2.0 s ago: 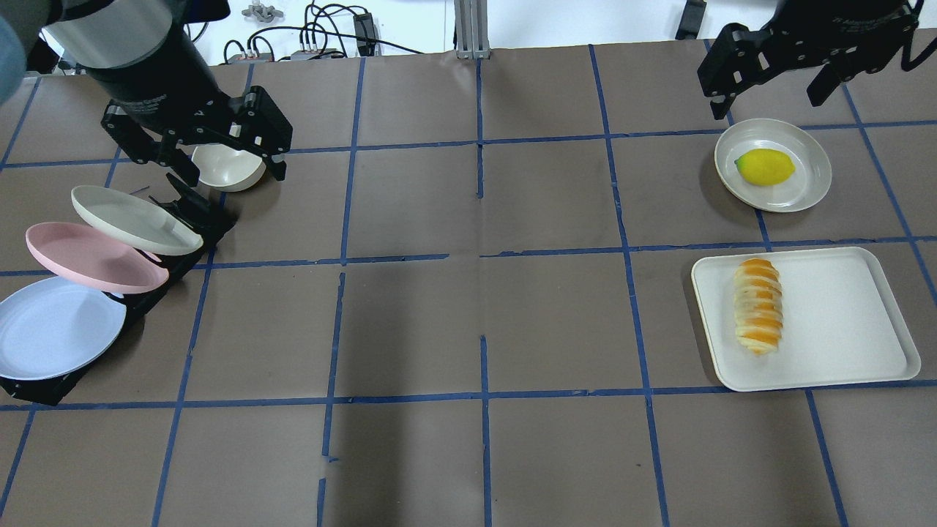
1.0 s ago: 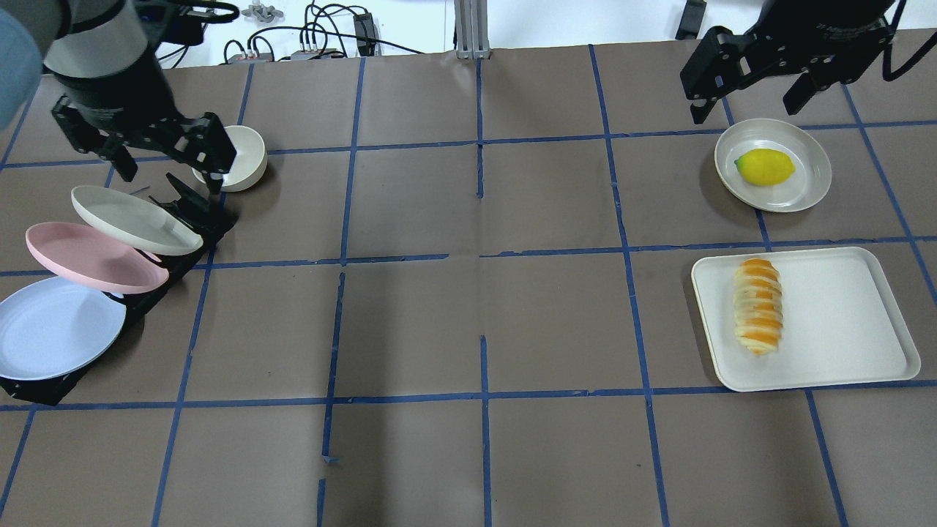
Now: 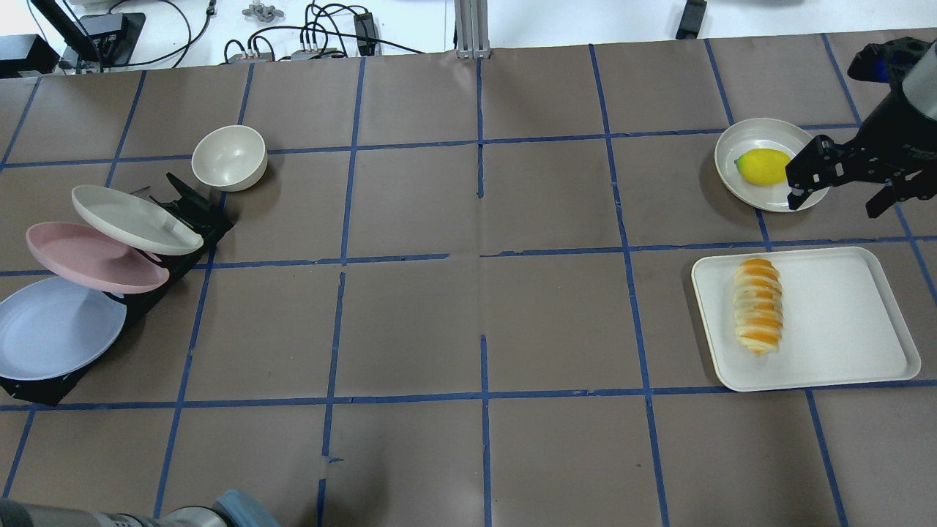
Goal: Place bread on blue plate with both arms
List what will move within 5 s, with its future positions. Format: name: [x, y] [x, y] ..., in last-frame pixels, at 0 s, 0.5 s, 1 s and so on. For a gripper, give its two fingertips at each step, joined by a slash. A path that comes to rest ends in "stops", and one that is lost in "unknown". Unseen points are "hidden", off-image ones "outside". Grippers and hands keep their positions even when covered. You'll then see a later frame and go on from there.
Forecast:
blue plate: [56, 328] [56, 328] [56, 328] [56, 328] [56, 329] [33, 318] [12, 307] [4, 300] [130, 255] [292, 244] [375, 262]
striped bread roll: [758, 306] [758, 306] [758, 306] [758, 306] [758, 306] [760, 307] [762, 307] [763, 307] [768, 291] [775, 253] [776, 195]
robot's left gripper: outside outside outside/[13, 293] [15, 300]/[39, 294] [26, 301]/[40, 298] [12, 292]/[14, 291] outside outside [88, 234]/[92, 233] [245, 232]/[249, 230] [325, 257]/[329, 256]
robot's right gripper: [792, 204]/[865, 212] [767, 239]/[834, 250] [749, 257]/[810, 267] [739, 270]/[797, 280] [740, 292]/[798, 301] [736, 301]/[792, 312] [741, 306]/[783, 314] [757, 308]/[766, 309] [763, 295]/[772, 296] [772, 256]/[782, 256] [773, 197]/[784, 197]

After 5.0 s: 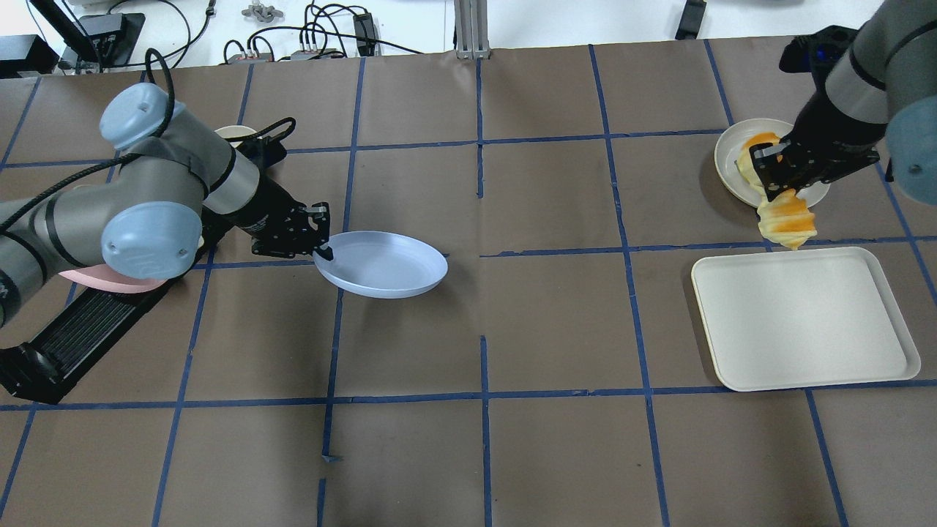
blue plate: [381, 263] [463, 250] [476, 270] [472, 283] stops
striped bread roll: [776, 192] [709, 173] [671, 176] [623, 190] [557, 212] [483, 241] [476, 256] [479, 269] stops
robot's left gripper: [330, 257]/[333, 256] [410, 252]/[414, 250] [393, 258]/[414, 248] [290, 240]/[346, 227] [155, 221]/[226, 216] [106, 188]/[189, 182] [205, 163]/[279, 151] [224, 168]/[297, 156] [223, 176]/[295, 165] [217, 177]/[290, 168] [203, 170]/[278, 163]
robot's right gripper: [769, 195]/[780, 194] [704, 177]/[712, 175] [679, 176]/[686, 175] [631, 193]/[639, 191] [558, 213]/[565, 211] [483, 241]/[489, 239] [476, 259]/[482, 257] [480, 270]/[485, 268] [470, 275]/[496, 264] [460, 270]/[509, 250] [520, 209]/[579, 191]

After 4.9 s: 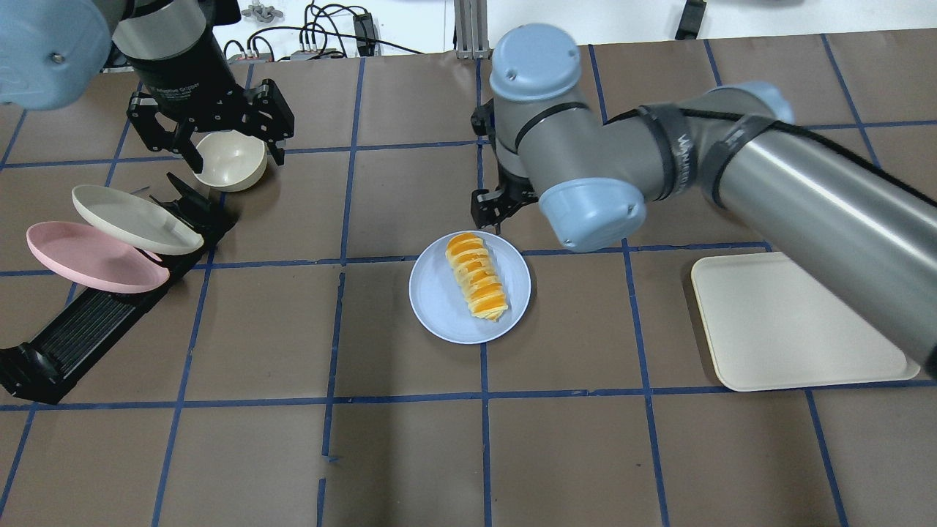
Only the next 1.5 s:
robot's left gripper: [206, 169]/[280, 162] [199, 189]/[276, 181] [221, 187]/[294, 176] [225, 186]/[297, 174]
robot's right gripper: [499, 226]/[555, 208] [634, 137]/[710, 125] [691, 114]/[777, 107] [688, 99]/[777, 92]

